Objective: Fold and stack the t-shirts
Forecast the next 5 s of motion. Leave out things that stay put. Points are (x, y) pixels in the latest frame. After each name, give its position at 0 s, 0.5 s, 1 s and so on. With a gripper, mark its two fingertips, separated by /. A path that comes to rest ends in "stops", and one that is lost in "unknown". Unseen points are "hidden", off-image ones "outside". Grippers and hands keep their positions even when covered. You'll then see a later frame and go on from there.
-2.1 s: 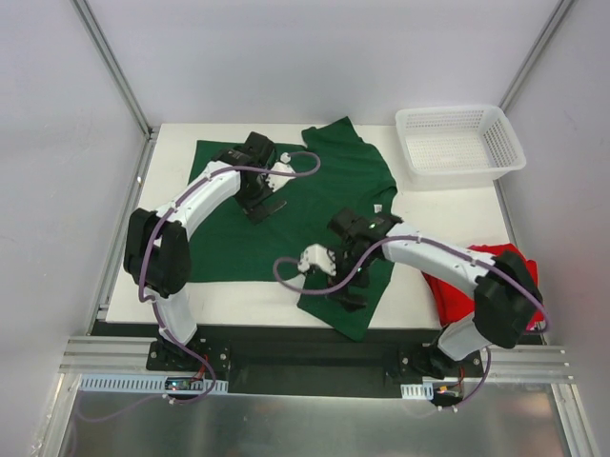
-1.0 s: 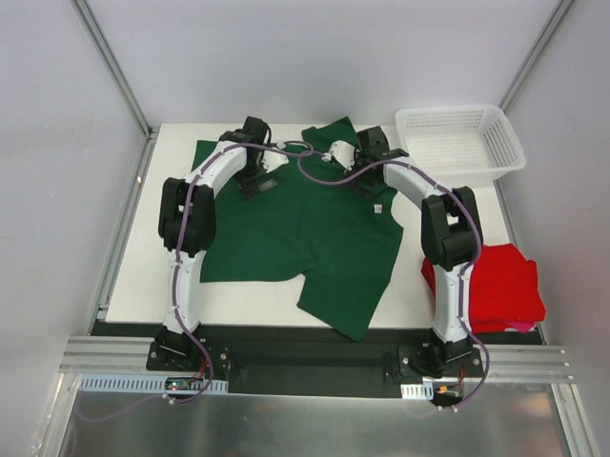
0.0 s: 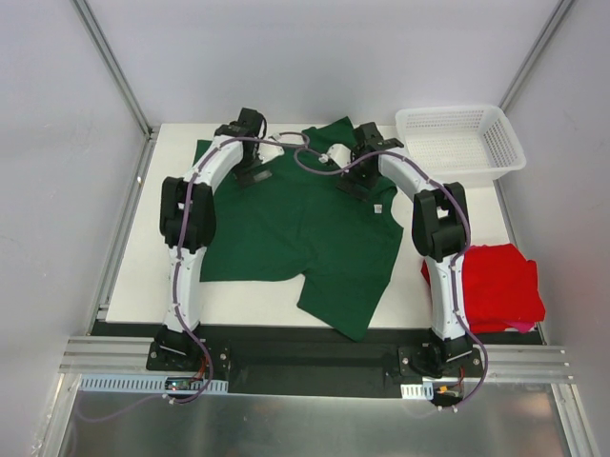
green t-shirt: (298, 223) (298, 223) (298, 223) (298, 223) (298, 219) (297, 211) (296, 205) stops
robot's left gripper: (227, 159)/(239, 185) (212, 136)/(226, 163) (208, 151)/(219, 177) (202, 159)/(214, 184) (203, 154)/(214, 180) (203, 145)/(213, 172) (202, 135)/(211, 162) (201, 127)/(208, 154) (200, 129)/(206, 156) (192, 105)/(203, 135) (204, 166)/(220, 194)
robot's right gripper: (359, 199)/(369, 175) (362, 184)/(374, 159) (369, 186)/(379, 161) (369, 194)/(378, 170) (370, 193)/(378, 169) (370, 182)/(377, 156) (368, 178)/(374, 151) (367, 175)/(373, 149) (366, 175)/(373, 149) (365, 173)/(376, 145) (359, 209)/(368, 183)

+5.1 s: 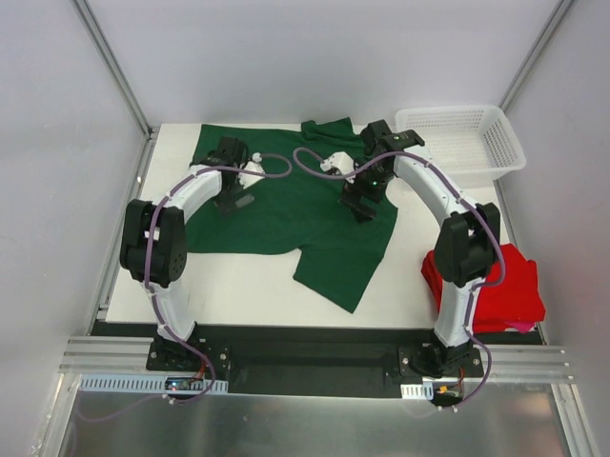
robot's left gripper: (205, 181)/(221, 209) (211, 215)/(227, 239) (211, 218)/(226, 241) (209, 221)/(224, 245) (191, 220)/(207, 249) (174, 233)/(186, 262) (174, 223)/(185, 253) (174, 220)/(185, 250) stops
robot's right gripper: (359, 221)/(365, 197) (358, 251)/(363, 229) (356, 254)/(360, 230) (358, 263)/(362, 239) (352, 267)/(357, 237) (350, 301)/(352, 268) (349, 328)/(343, 294) (360, 330)/(354, 298) (350, 316)/(348, 288) (352, 324)/(348, 297) (352, 330)/(348, 305)

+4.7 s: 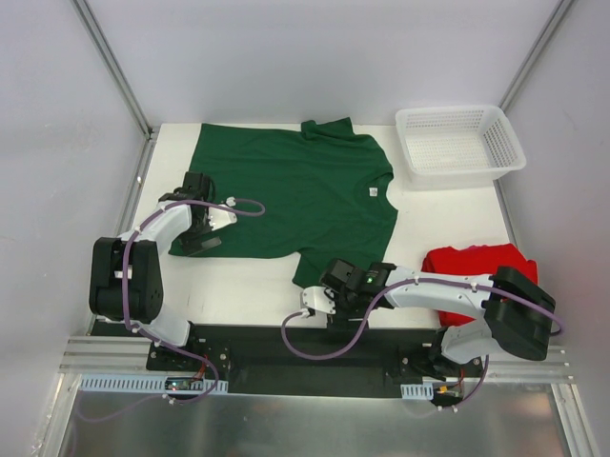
robot's left gripper: (173, 219)/(184, 249) (172, 218)/(183, 248) (171, 221)/(182, 251) (170, 248)/(176, 279) (166, 230)/(176, 258) (169, 239)/(178, 266) (171, 241)/(179, 267) (174, 242)/(180, 263) (173, 243)/(179, 263) (172, 247)/(178, 262) (170, 248)/(175, 260)

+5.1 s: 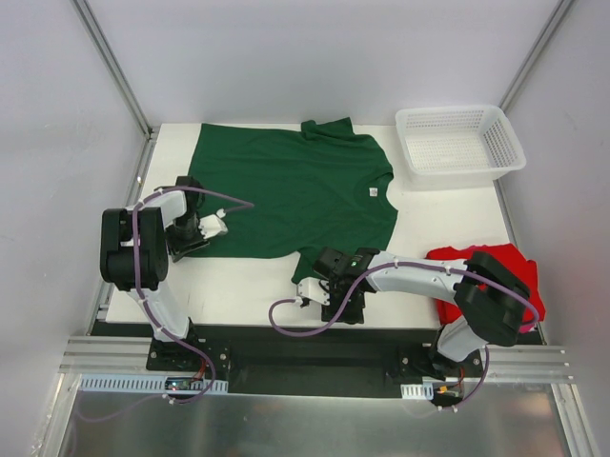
robot's right gripper: (350, 323)/(349, 304) (350, 324)/(349, 304) (351, 325)/(349, 302) (350, 317)/(349, 303) (350, 315)/(350, 302) (347, 315)/(347, 311) (348, 314)/(348, 314) (358, 313)/(358, 313) (368, 311)/(368, 311) (363, 284)/(363, 284) (369, 268)/(369, 268)

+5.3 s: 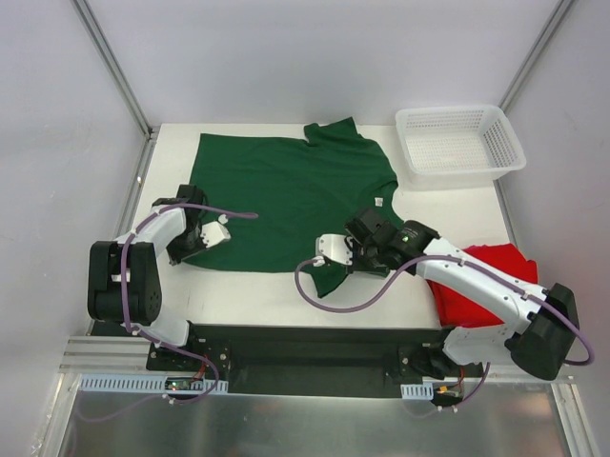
green t-shirt: (295, 207) (293, 204) (292, 202) (292, 202) (293, 201) (293, 201) (294, 200) (294, 198) (294, 196) stops
robot's left gripper: (173, 262)/(173, 263) (173, 267)/(173, 267) (172, 264)/(172, 265) (171, 258)/(171, 259) (171, 249)/(171, 250) (172, 252)/(172, 253) (171, 249)/(171, 249) (170, 247)/(171, 248) (168, 239)/(169, 239) (169, 235)/(169, 236) (169, 229)/(169, 230)
robot's right gripper: (367, 259)/(367, 259) (361, 232)/(361, 232) (356, 222)/(356, 222) (356, 211)/(356, 211) (355, 200)/(355, 200) (377, 221)/(377, 221) (391, 254)/(391, 254) (392, 245)/(392, 245) (394, 241)/(394, 241) (398, 235)/(398, 235) (396, 227)/(396, 227)

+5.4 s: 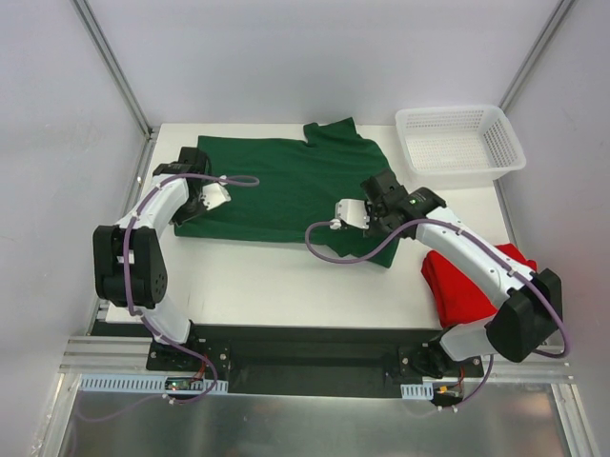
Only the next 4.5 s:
robot's left gripper: (170, 221)/(170, 222) (171, 219)/(171, 220) (171, 216)/(172, 217) (172, 211)/(172, 212) (173, 202)/(173, 202) (172, 198)/(172, 199) (174, 193)/(174, 193) (174, 188)/(175, 188) (175, 182)/(175, 183) (176, 181)/(177, 181)
robot's right gripper: (393, 223)/(393, 223) (390, 212)/(390, 212) (391, 204)/(391, 204) (389, 197)/(389, 197) (389, 191)/(389, 191) (389, 187)/(389, 187) (390, 186)/(390, 186) (389, 181)/(389, 181) (390, 177)/(390, 177) (389, 175)/(389, 175)

